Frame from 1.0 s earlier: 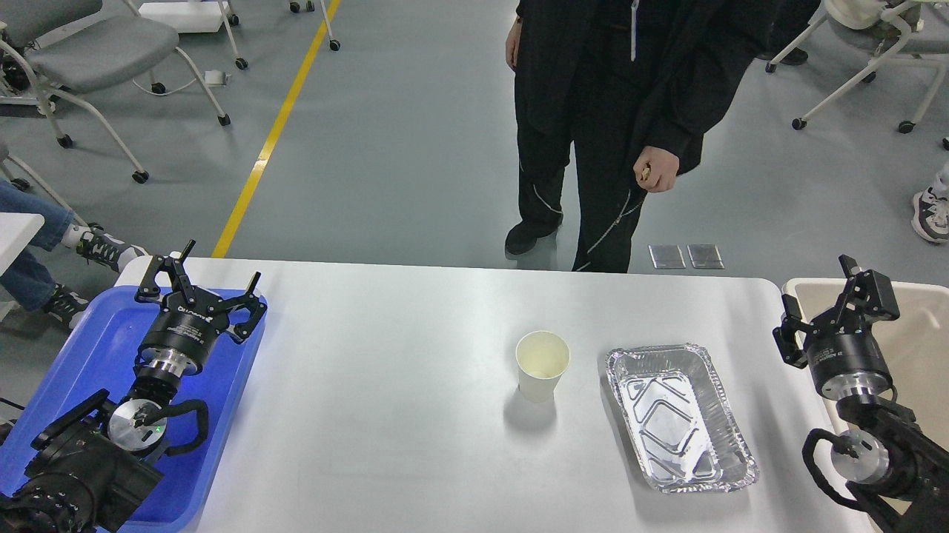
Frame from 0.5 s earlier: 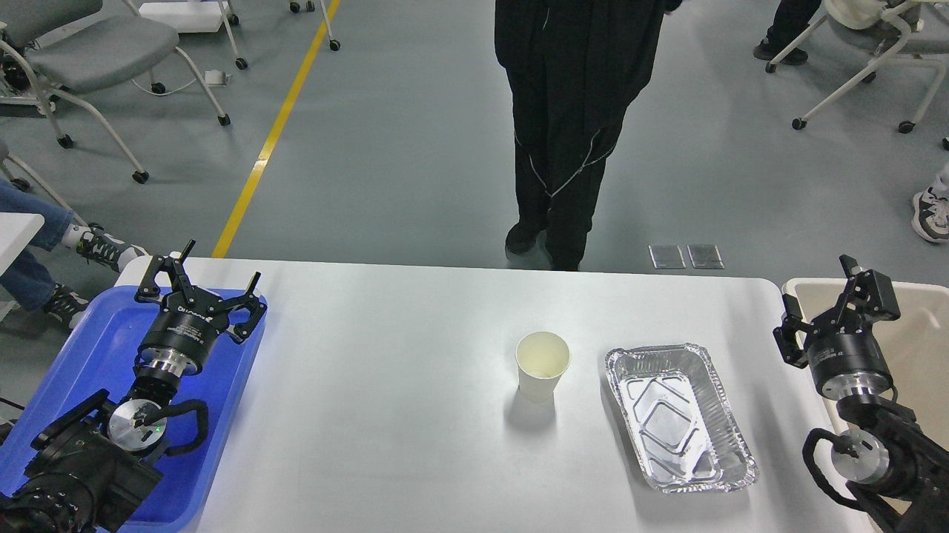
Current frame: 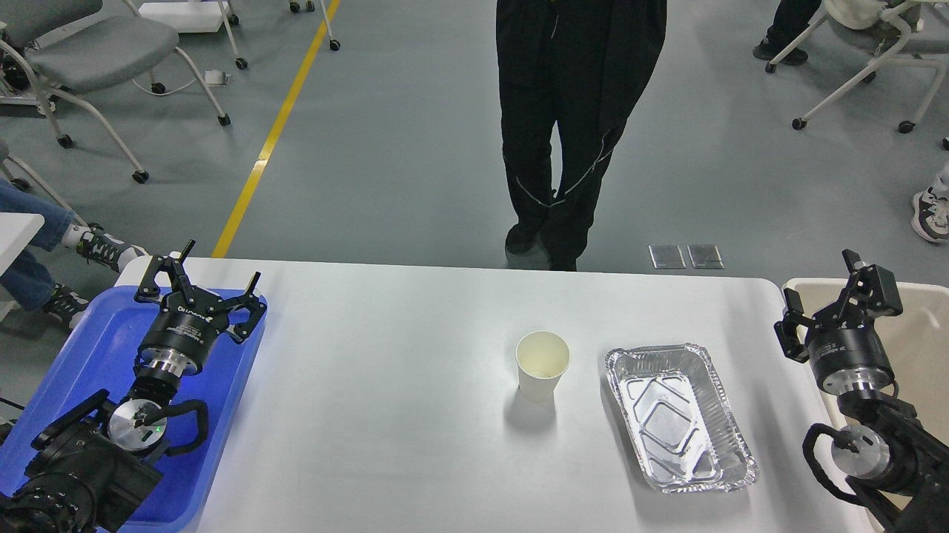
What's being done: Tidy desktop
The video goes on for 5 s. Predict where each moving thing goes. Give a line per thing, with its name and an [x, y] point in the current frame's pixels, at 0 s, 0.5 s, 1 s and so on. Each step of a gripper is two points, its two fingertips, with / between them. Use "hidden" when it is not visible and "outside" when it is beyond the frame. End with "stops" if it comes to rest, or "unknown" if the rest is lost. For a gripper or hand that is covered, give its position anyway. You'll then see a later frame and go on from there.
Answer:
white paper cup: [541, 366] [541, 366] [541, 366] [541, 366] [541, 366] [541, 366] [541, 366] [542, 366] [552, 362] [547, 353] [522, 309]
robot's right gripper: [861, 251]/[805, 285] [871, 234]/[812, 268] [884, 166]/[832, 210] [770, 127]/[772, 175] [630, 176]/[671, 190] [539, 258]/[585, 250] [528, 315]/[573, 299] [536, 337]/[575, 324] [558, 344]/[558, 344] [551, 343]/[551, 343] [520, 301]/[520, 301]

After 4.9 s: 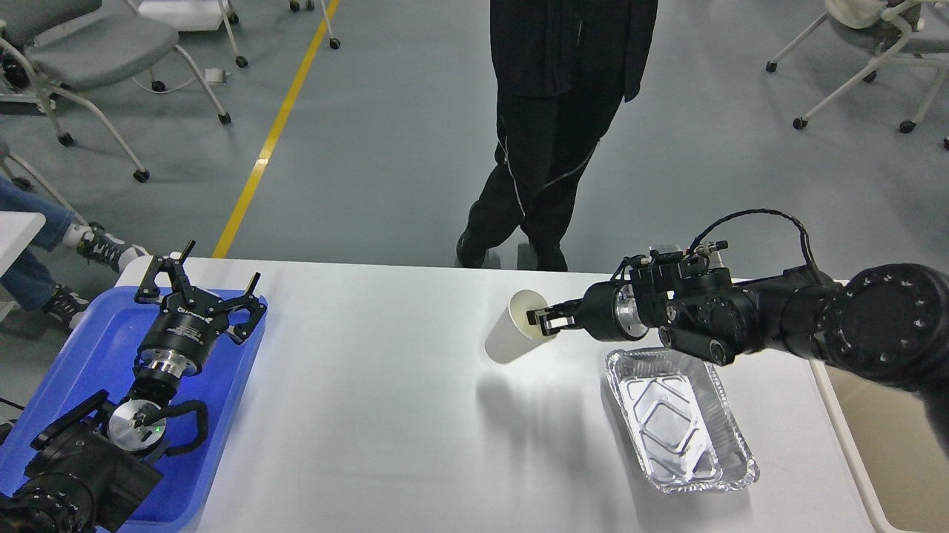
white paper cup: [520, 326] [533, 239] [605, 157] [822, 147] hidden hidden [922, 413] [916, 415] hidden hidden hidden
robot's right gripper: [523, 316]/[523, 316] [542, 216]/[542, 216] [615, 141]/[615, 141] [853, 135]/[853, 135] outside outside outside [947, 393]/outside outside outside/[942, 244] outside/[916, 89]

